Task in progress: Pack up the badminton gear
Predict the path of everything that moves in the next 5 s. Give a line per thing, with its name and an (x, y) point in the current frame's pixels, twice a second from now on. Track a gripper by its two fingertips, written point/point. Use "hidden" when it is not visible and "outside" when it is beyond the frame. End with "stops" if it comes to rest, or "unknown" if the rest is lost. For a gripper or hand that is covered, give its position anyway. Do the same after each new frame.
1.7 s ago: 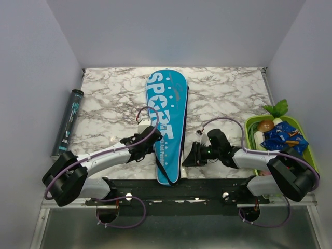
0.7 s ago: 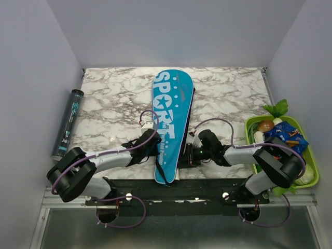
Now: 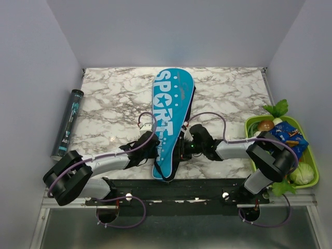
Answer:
blue SPORT racket bag: (171, 118) (171, 118) (171, 118) (171, 118) (171, 118) (171, 118) (179, 118) (187, 118) (190, 119) stops
robot's left gripper: (158, 151)/(158, 151) (146, 148)/(147, 148) (166, 135)/(166, 135) (176, 139)/(176, 139) (183, 145)/(183, 145) (183, 150)/(183, 150) (178, 148)/(178, 148) (162, 141)/(162, 141) (160, 137)/(160, 137) (170, 125)/(170, 125) (170, 128)/(170, 128)
robot's right gripper: (168, 159)/(170, 160) (182, 155)/(193, 157) (197, 119)/(208, 125) (188, 102)/(197, 108) (185, 103)/(193, 109) (187, 106)/(187, 106) (196, 116)/(196, 116) (205, 133)/(205, 133) (212, 136)/(219, 142) (217, 137)/(224, 144) (212, 132)/(217, 140)

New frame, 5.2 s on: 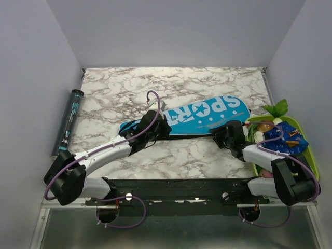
blue SPORT racket bag: (192, 119) (188, 117) (184, 122) (179, 127) stops
robot's left gripper: (171, 128)/(171, 128) (169, 132)/(169, 132) (166, 132)/(166, 132) (165, 133)/(165, 133) (165, 134)/(165, 134) (165, 134)/(165, 134) (165, 134)/(165, 134) (165, 134)/(165, 134) (166, 134)/(166, 134) stops
robot's right gripper: (210, 130)/(214, 138) (207, 129)/(207, 129) (200, 132)/(200, 132) (206, 127)/(213, 131) (218, 139)/(224, 142) (216, 132)/(224, 136) (217, 129)/(225, 133) (224, 127)/(231, 131) (223, 123)/(230, 128) (213, 125)/(219, 131) (205, 127)/(209, 134)

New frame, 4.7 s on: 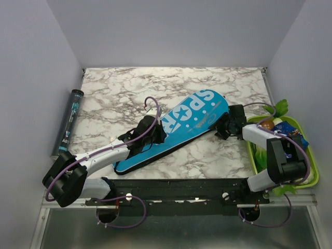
blue SPORT racket bag: (178, 128) (180, 127) (182, 127) (184, 127) (183, 131) (185, 134) (185, 135) (177, 136) stops
robot's left gripper: (166, 134)/(166, 134) (166, 135)/(170, 136) (180, 136)/(188, 141) (182, 140)/(191, 149) (181, 140)/(189, 150) (183, 143)/(190, 154) (184, 145)/(184, 145) (175, 144)/(175, 144) (172, 145)/(172, 145) stops
robot's right gripper: (209, 128)/(215, 134) (204, 129)/(205, 132) (207, 129)/(207, 129) (210, 120)/(210, 120) (210, 123)/(210, 123) (209, 122)/(209, 122) (210, 122)/(210, 122) (212, 119)/(218, 123) (216, 122)/(218, 123) (214, 121)/(215, 122) (213, 120)/(215, 121)

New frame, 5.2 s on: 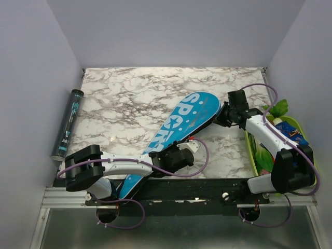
blue SPORT racket bag: (175, 137) (174, 137) (173, 136) (171, 135) (177, 129) (183, 121) (185, 118) (188, 117) (191, 115) (194, 114) (197, 111)
robot's left gripper: (171, 145)/(171, 145) (171, 145)/(171, 145) (170, 145)/(170, 145) (174, 146)/(174, 146) (182, 144)/(188, 151) (165, 152)/(171, 157) (166, 148)/(172, 152) (170, 142)/(175, 145) (170, 140)/(176, 143) (161, 137)/(167, 139) (161, 148)/(166, 150)
robot's right gripper: (213, 121)/(214, 121) (211, 121)/(211, 121) (192, 137)/(192, 137) (185, 146)/(185, 146) (197, 134)/(197, 134) (201, 118)/(201, 118) (199, 123)/(199, 123) (183, 148)/(183, 148) (168, 167)/(168, 167) (172, 168)/(172, 168) (187, 158)/(187, 158)

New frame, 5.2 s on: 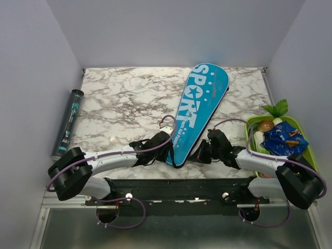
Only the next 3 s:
blue SPORT racket bag: (199, 109) (206, 110) (210, 110) (213, 110) stops
robot's left gripper: (163, 153)/(168, 155) (170, 154)/(174, 156) (173, 152)/(177, 154) (171, 152)/(175, 154) (165, 138)/(175, 142) (155, 129)/(172, 135) (146, 115)/(166, 120)
robot's right gripper: (189, 159)/(189, 159) (189, 162)/(189, 162) (179, 174)/(179, 174) (176, 164)/(178, 165) (184, 142)/(199, 144) (183, 124)/(200, 122) (183, 114)/(200, 111)

